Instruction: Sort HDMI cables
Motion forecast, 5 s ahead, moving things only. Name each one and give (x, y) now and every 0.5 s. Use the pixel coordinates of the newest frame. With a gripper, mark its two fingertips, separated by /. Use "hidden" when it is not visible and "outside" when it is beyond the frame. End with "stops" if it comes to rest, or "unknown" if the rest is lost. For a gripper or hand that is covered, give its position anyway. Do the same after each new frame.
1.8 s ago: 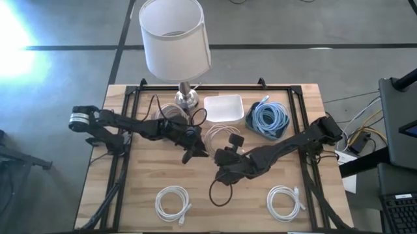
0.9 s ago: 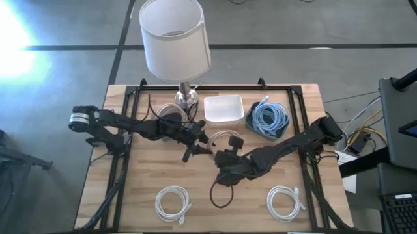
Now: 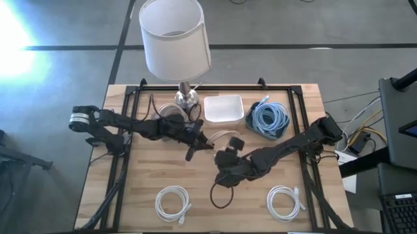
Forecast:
beige coiled cable: (223, 144) (208, 137) (194, 130) (179, 124) (180, 123) (177, 121) (175, 119) stops
robot's left gripper: (213, 145)/(213, 147) (198, 132)/(198, 134) (172, 123)/(172, 125) (175, 128)/(175, 130) (174, 130)/(174, 132) (165, 122)/(168, 127) (162, 119)/(164, 124) (156, 110)/(160, 115) (163, 94)/(167, 98) (174, 90)/(179, 95) (178, 92)/(182, 97)
robot's right gripper: (216, 158)/(218, 154) (216, 159)/(219, 153) (216, 159)/(219, 153) (216, 159)/(218, 154) (218, 159)/(220, 154) (217, 161)/(219, 155) (218, 170)/(220, 164) (232, 177)/(236, 172) (255, 193)/(261, 191) (265, 208)/(271, 207) (264, 207)/(270, 206)

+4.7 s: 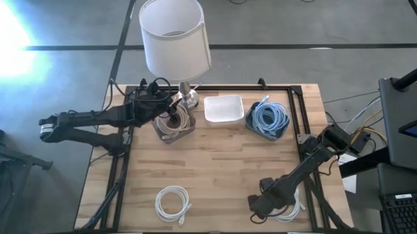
white coiled cable: (284, 203) (283, 205) (258, 186) (239, 150) (231, 124) (227, 112) (224, 107) stops
robot's left gripper: (177, 92)/(181, 97) (178, 92)/(182, 97) (178, 93)/(182, 98) (183, 99)/(186, 104) (186, 107)/(189, 112) (185, 112)/(187, 117) (184, 114)/(187, 119) (184, 114)/(187, 119) (189, 133)/(189, 139) (181, 166)/(178, 171) (176, 182)/(175, 187)
robot's right gripper: (266, 207)/(272, 206) (265, 205)/(270, 203) (253, 196)/(253, 196) (222, 170)/(222, 169) (221, 122)/(222, 121) (215, 111)/(216, 110) (211, 113)/(212, 111) (210, 113)/(214, 109) (210, 124)/(213, 120) (220, 142)/(223, 137) (221, 144)/(223, 139)

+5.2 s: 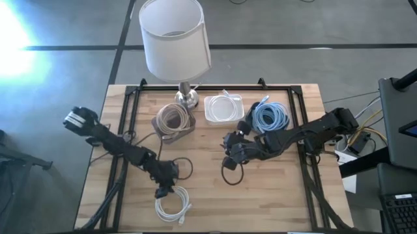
white coiled cable: (173, 204) (180, 197) (187, 189) (205, 163) (221, 125) (224, 108) stops
robot's left gripper: (175, 188)/(174, 193) (175, 193)/(174, 198) (185, 187)/(185, 188) (206, 151)/(206, 152) (217, 109)/(217, 110) (218, 95)/(218, 96) (215, 99)/(217, 101) (214, 96)/(217, 102) (205, 106)/(207, 110) (193, 116)/(194, 117) (171, 117)/(171, 117)
robot's right gripper: (221, 144)/(223, 139) (221, 144)/(223, 139) (221, 144)/(223, 139) (223, 144)/(226, 140) (245, 140)/(249, 137) (249, 144)/(253, 142) (247, 145)/(250, 143) (247, 145)/(250, 143) (243, 144)/(245, 142) (239, 138)/(240, 136) (239, 138)/(239, 135)

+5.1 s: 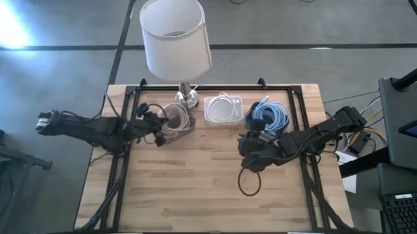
robot's left gripper: (168, 118)/(168, 118) (165, 121)/(166, 121) (159, 119)/(159, 119) (163, 125)/(163, 126) (163, 127)/(163, 127) (165, 129)/(165, 129) stops
robot's right gripper: (239, 138)/(239, 135) (241, 137)/(241, 135) (252, 134)/(253, 131) (263, 130)/(264, 128) (267, 129)/(268, 126) (274, 126)/(274, 124) (269, 143)/(268, 140) (265, 136)/(266, 133) (264, 139)/(264, 137) stops

